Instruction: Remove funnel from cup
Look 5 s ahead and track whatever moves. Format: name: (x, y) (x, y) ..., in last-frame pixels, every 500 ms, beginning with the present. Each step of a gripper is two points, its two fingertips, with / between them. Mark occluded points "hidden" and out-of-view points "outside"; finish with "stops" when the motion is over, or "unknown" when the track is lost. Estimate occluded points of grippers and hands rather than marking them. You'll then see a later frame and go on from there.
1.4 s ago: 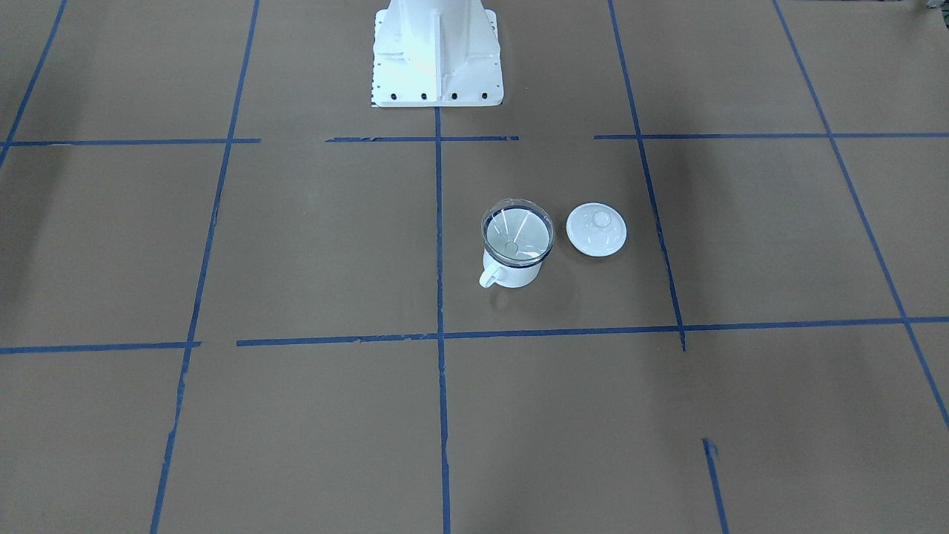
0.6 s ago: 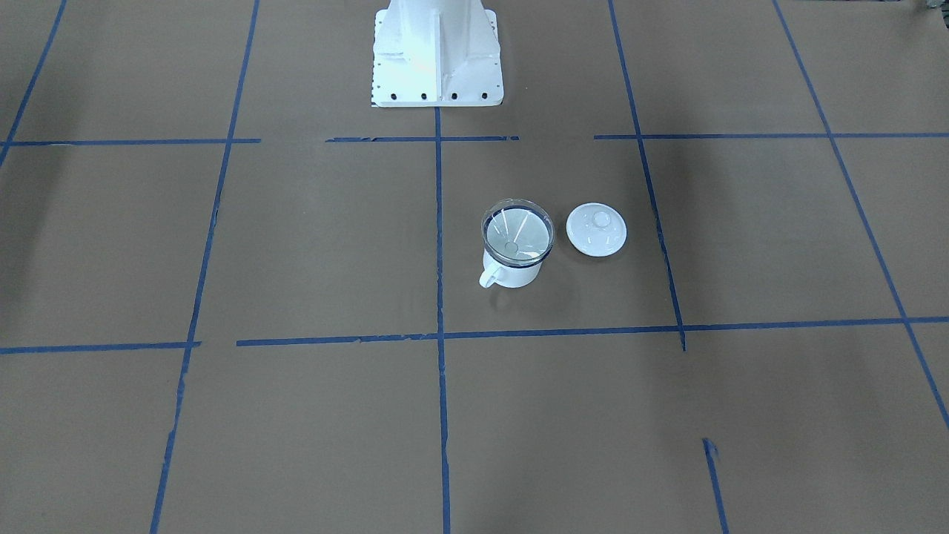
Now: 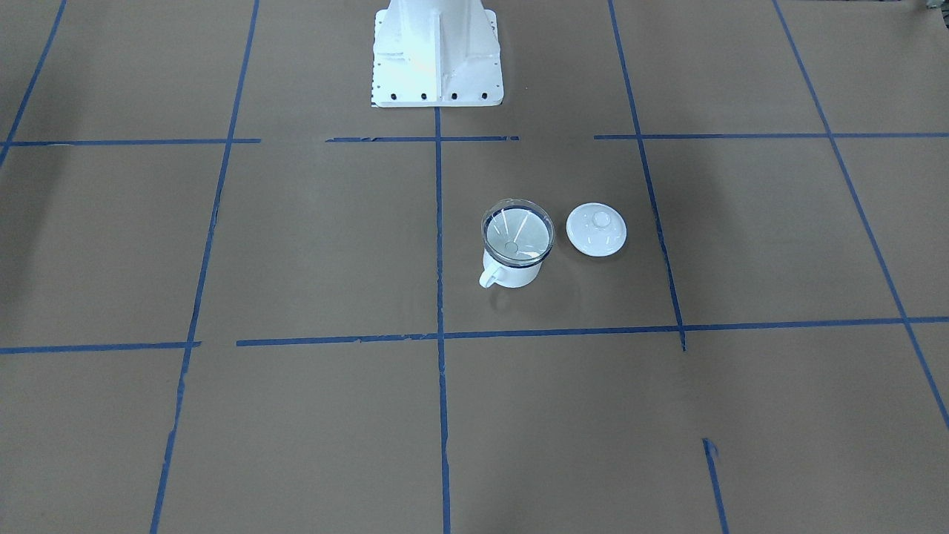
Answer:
clear plastic funnel: (517, 237) (517, 237) (517, 237) (517, 237) (517, 237) (517, 237) (518, 237) (519, 234) (522, 233) (543, 262) (564, 291)
robot's left gripper: outside outside (881, 277)/(813, 266) (634, 255)/(574, 260) (517, 240)/(461, 255) (503, 238)/(454, 251) (502, 244)/(474, 252) (493, 246)/(485, 248) (488, 234)/(486, 235) (504, 198)/(502, 198) (541, 249)/(540, 250)

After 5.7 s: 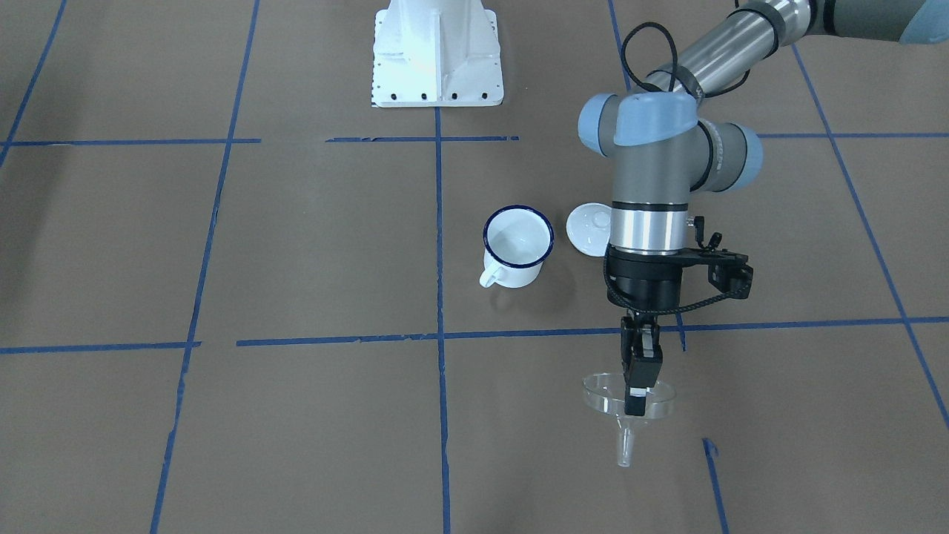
robot's left gripper: (632, 413)/(632, 414) (663, 424)/(664, 425) (656, 420)/(657, 422) (650, 417)/(650, 418) (642, 397)/(635, 415) (648, 320)/(610, 332) (696, 238)/(640, 234) (676, 234)/(624, 230) (641, 233)/(591, 232) (632, 231)/(585, 229) (629, 230)/(582, 228)

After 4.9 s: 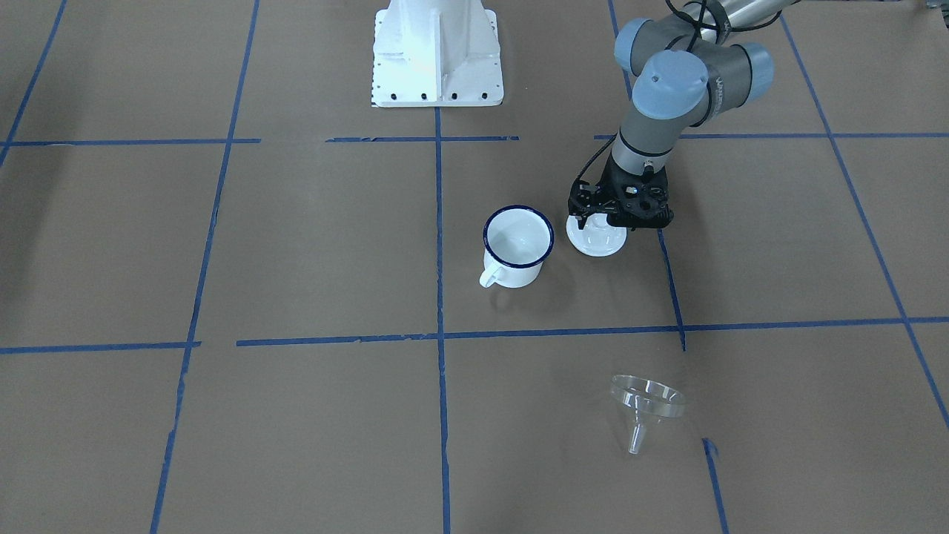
white round lid: (596, 228) (596, 228) (596, 228) (596, 228) (596, 228) (595, 228) (589, 228) (562, 226) (535, 225) (521, 230) (521, 236)
robot's left gripper: (629, 230)/(582, 228) (628, 230)/(581, 228) (624, 228)/(578, 225) (621, 225)/(576, 223) (622, 225)/(578, 224) (617, 226)/(583, 225) (609, 223)/(589, 223) (610, 192)/(588, 193) (552, 197)/(529, 199) (533, 222)/(511, 225) (534, 227)/(512, 229)

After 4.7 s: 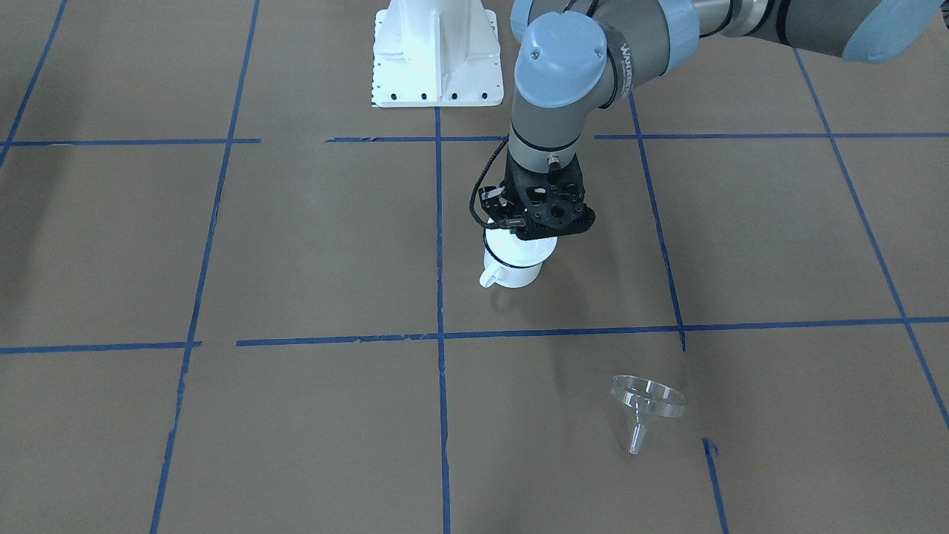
robot's left gripper: (535, 227)/(513, 230) (534, 225)/(513, 227) (532, 222)/(511, 225) (532, 221)/(509, 224) (550, 212)/(494, 219) (583, 202)/(524, 206) (751, 234)/(680, 227) outside outside outside outside

